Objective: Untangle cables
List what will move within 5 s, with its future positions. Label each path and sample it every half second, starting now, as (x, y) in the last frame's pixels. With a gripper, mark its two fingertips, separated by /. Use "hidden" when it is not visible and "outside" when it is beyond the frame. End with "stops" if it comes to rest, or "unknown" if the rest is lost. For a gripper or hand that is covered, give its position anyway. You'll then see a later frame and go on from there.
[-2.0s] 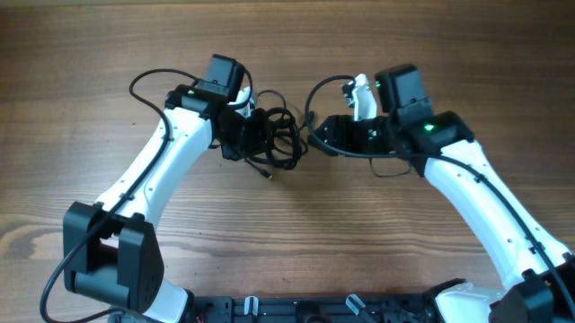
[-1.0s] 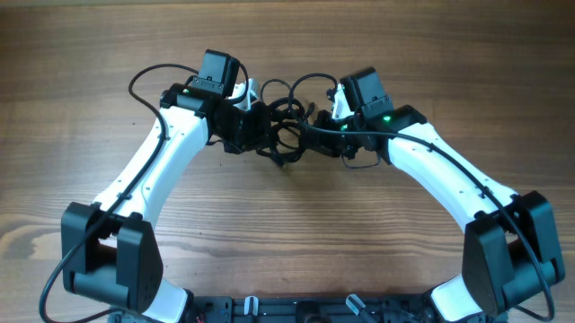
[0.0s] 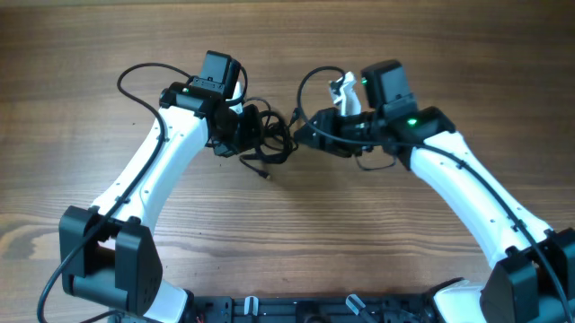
tangled black cables: (271, 137) (272, 134) (274, 130) (280, 126) (291, 116) (287, 136) (287, 144) (264, 152) (281, 134) (284, 135) (290, 134)
robot's left gripper: (260, 142)/(260, 141) (263, 137)/(263, 137) (263, 138)/(263, 137) (266, 141)/(266, 141) (276, 129)/(276, 128) (269, 147)/(269, 147) (268, 152)/(268, 152) (248, 156)/(248, 156) (268, 140)/(268, 140) (272, 140)/(273, 140) (282, 142)/(283, 142)
robot's right gripper: (295, 137)/(308, 142) (288, 140)/(303, 149) (289, 130)/(290, 131) (278, 101)/(278, 101) (306, 74)/(306, 74) (312, 99)/(312, 99) (328, 113)/(329, 113) (392, 104)/(392, 104) (317, 129)/(324, 133) (294, 140)/(304, 144) (295, 132)/(305, 137)

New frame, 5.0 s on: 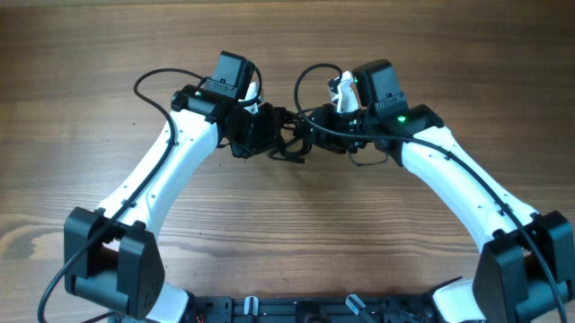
tangled black cables: (290, 134) (288, 133) (290, 128) (296, 125) (284, 129) (272, 132) (268, 134) (277, 132) (284, 133) (283, 145) (282, 157)
robot's left gripper: (282, 142)/(283, 142) (286, 142)/(287, 142) (273, 143)/(273, 142) (275, 145)/(275, 145) (273, 156)/(273, 156) (244, 141)/(244, 141) (253, 145)/(254, 145) (253, 149)/(253, 149) (263, 144)/(263, 144) (287, 146)/(287, 146) (271, 129)/(271, 129)
robot's right gripper: (295, 132)/(305, 137) (296, 137)/(299, 138) (302, 115)/(303, 116) (357, 67)/(357, 68) (367, 95)/(367, 95) (306, 129)/(320, 137) (280, 134)/(293, 143) (285, 130)/(286, 130) (339, 83)/(339, 84) (362, 128)/(363, 129) (351, 138)/(366, 144)

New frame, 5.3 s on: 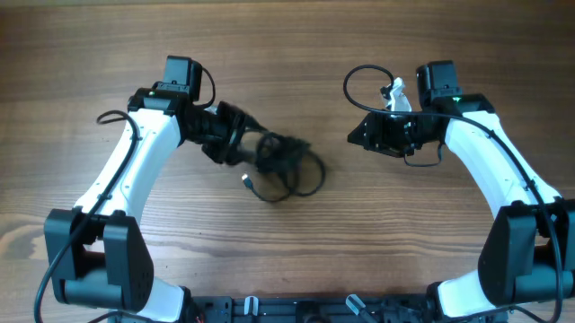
tangled black cables: (282, 164) (287, 167) (289, 166) (277, 148) (267, 133) (265, 136) (261, 136) (258, 135) (298, 114) (284, 134) (261, 153)
robot's left gripper: (255, 156)/(266, 129) (225, 139)/(256, 125) (256, 154)/(272, 154) (258, 150)/(258, 150) (245, 142)/(245, 142) (244, 142)/(244, 142) (244, 142)/(244, 142) (242, 144)/(243, 144) (254, 132)/(254, 132) (251, 146)/(251, 146) (227, 150)/(227, 150)
robot's right gripper: (349, 139)/(364, 145) (349, 139)/(364, 144) (349, 139)/(364, 145) (342, 113)/(357, 117) (288, 120)/(312, 128) (270, 125)/(293, 133) (280, 131)/(282, 132) (271, 128)/(272, 129) (349, 69)/(349, 70) (436, 53)/(436, 54) (342, 111)/(348, 114)

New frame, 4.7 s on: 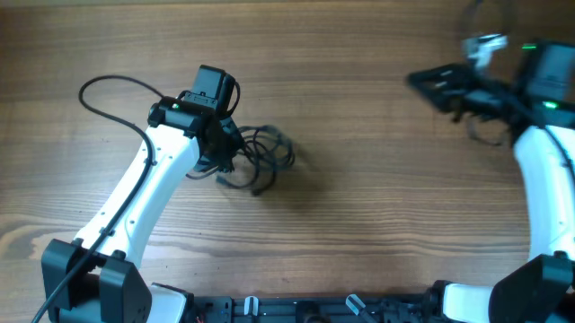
tangled black cables: (256, 156) (258, 150) (256, 145) (260, 145) (266, 138) (275, 123) (293, 126) (304, 137) (296, 146) (293, 155) (295, 159)
robot's left gripper: (224, 152)/(225, 152) (227, 149)/(227, 149) (230, 150)/(230, 149) (239, 150)/(239, 149) (241, 150)/(241, 150) (241, 150)/(242, 149) (249, 146)/(250, 146) (245, 152)/(245, 152) (243, 156)/(244, 156) (250, 159)/(250, 159) (256, 159)/(256, 159)
robot's right gripper: (403, 81)/(403, 81) (312, 127)/(326, 131) (272, 139)/(287, 143) (269, 144)/(282, 149) (272, 134)/(278, 136) (283, 87)/(283, 88) (369, 46)/(369, 46) (366, 117)/(367, 118) (325, 112)/(339, 119) (298, 135)/(314, 130) (292, 144)/(303, 137)

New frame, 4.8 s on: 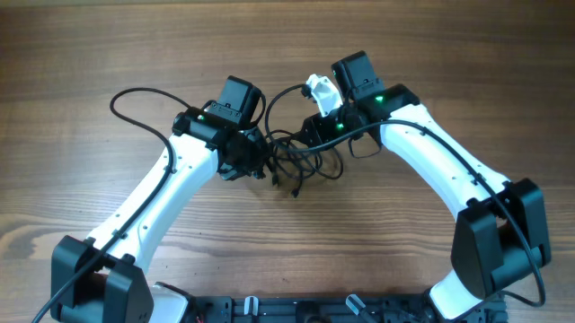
tangled black cables: (296, 160) (293, 157) (293, 157) (299, 153) (305, 148) (302, 153) (300, 159) (295, 158) (290, 155) (286, 153) (285, 151)
robot's left gripper: (255, 160)/(256, 160) (257, 157)/(257, 157) (260, 156)/(260, 156) (261, 156)/(261, 156) (261, 158)/(261, 158) (260, 162)/(260, 162) (263, 155)/(264, 155) (254, 147)/(254, 147) (250, 142)/(250, 142) stops
robot's right gripper: (300, 138)/(312, 132) (293, 149)/(303, 142) (299, 152)/(302, 150) (314, 122)/(315, 121) (422, 72)/(422, 72) (406, 78)/(406, 78) (372, 78)/(399, 80) (286, 143)/(305, 127) (277, 153)/(289, 142) (278, 159)/(288, 149) (275, 151)/(275, 151)

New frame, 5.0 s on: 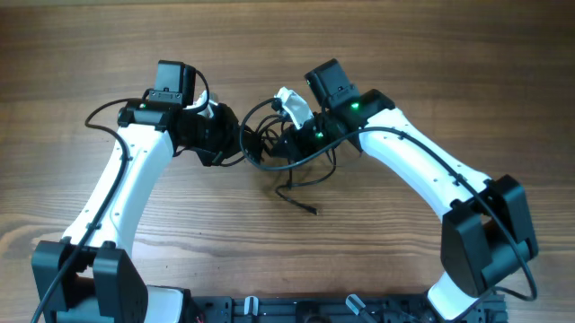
tangled black cables: (285, 151) (291, 117) (304, 124) (301, 138) (301, 129) (309, 123) (318, 134) (299, 149) (297, 159) (286, 136) (282, 136)
robot's left gripper: (252, 142)/(252, 142) (253, 142)/(254, 142) (263, 143)/(264, 142) (252, 144)/(252, 143) (251, 144)/(251, 144) (259, 143)/(259, 143) (264, 145)/(264, 145) (250, 143)/(250, 143) (250, 142)/(250, 142) (227, 116)/(227, 116) (228, 122)/(228, 122)
robot's right gripper: (275, 151)/(275, 151) (329, 54)/(329, 54) (444, 49)/(444, 50) (344, 93)/(344, 93) (306, 72)/(307, 72) (431, 54)/(431, 54) (456, 96)/(456, 96) (407, 116)/(428, 125) (314, 114)/(332, 113) (328, 84)/(343, 88) (309, 93)/(322, 96)

